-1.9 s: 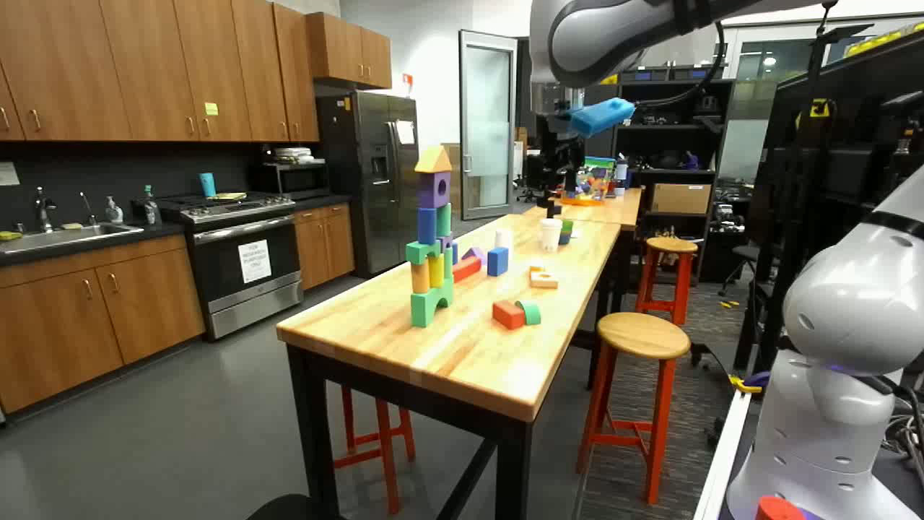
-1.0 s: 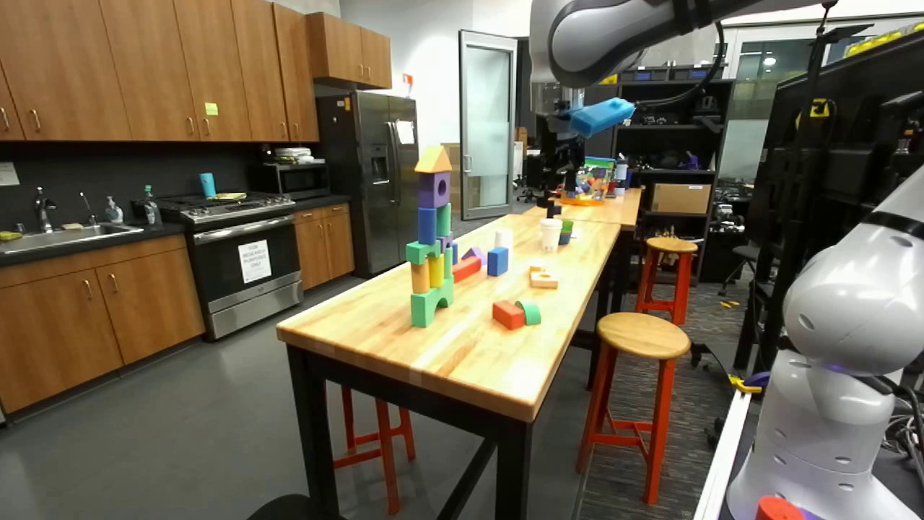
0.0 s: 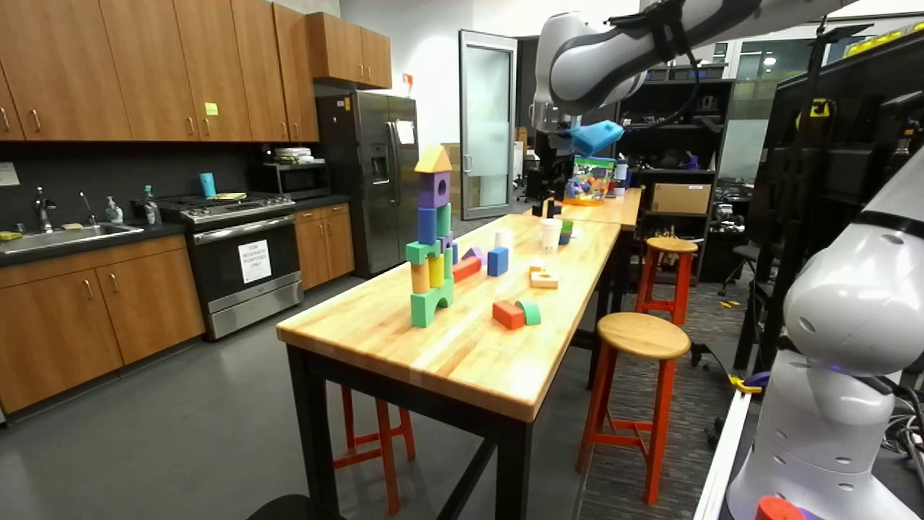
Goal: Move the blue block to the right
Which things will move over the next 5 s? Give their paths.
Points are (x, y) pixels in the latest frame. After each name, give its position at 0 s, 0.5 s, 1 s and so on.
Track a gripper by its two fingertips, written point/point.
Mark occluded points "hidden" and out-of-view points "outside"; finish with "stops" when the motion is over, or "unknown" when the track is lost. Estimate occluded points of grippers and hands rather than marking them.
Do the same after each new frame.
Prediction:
gripper: (557, 203)/(537, 218) (557, 202)/(553, 216) (544, 200)/(545, 214) (527, 198)/(536, 212) (510, 193)/(531, 208) (507, 195)/(531, 211) (507, 216)/(536, 230) (507, 239)/(536, 252) (497, 231)/(524, 244) (491, 232)/(518, 244) (490, 236)/(513, 250)

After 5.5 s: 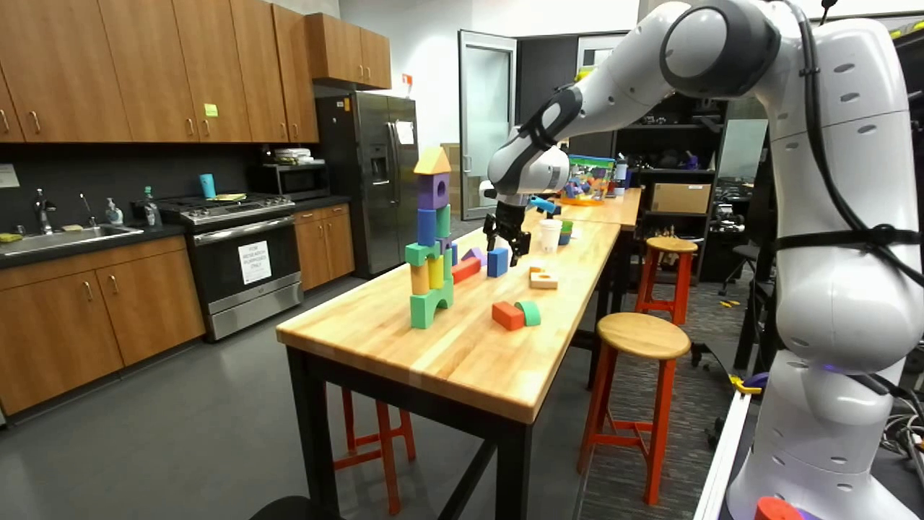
gripper: (490, 251)/(512, 266) (477, 242)/(498, 257) (477, 242)/(499, 256) (478, 243)/(497, 258) (474, 251)/(493, 265) (473, 259)/(492, 273) (472, 262)/(491, 277) (473, 259)/(486, 272) (477, 261)/(480, 264) (483, 259)/(483, 259) (487, 259)/(487, 259)

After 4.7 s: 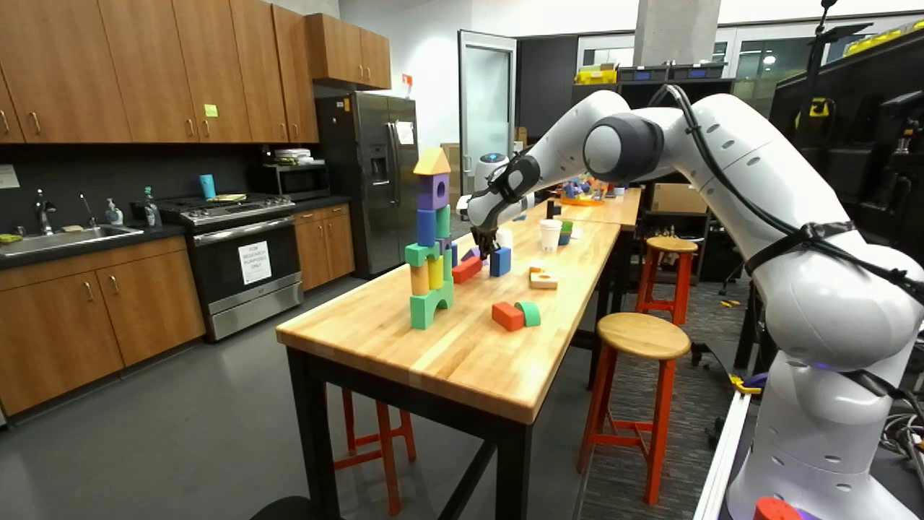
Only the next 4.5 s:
blue block: (500, 261) (505, 261) (518, 260) (520, 260) (520, 260) (520, 260) (520, 260) (524, 259) stops
gripper: (483, 258)/(483, 258) (495, 263)/(495, 263) (519, 266)/(519, 266) (499, 256)/(499, 256) (485, 256)/(485, 256) (493, 258)/(493, 258) (497, 261)/(497, 261) (510, 254)/(510, 254) (514, 253)/(514, 253) (505, 246)/(505, 247)

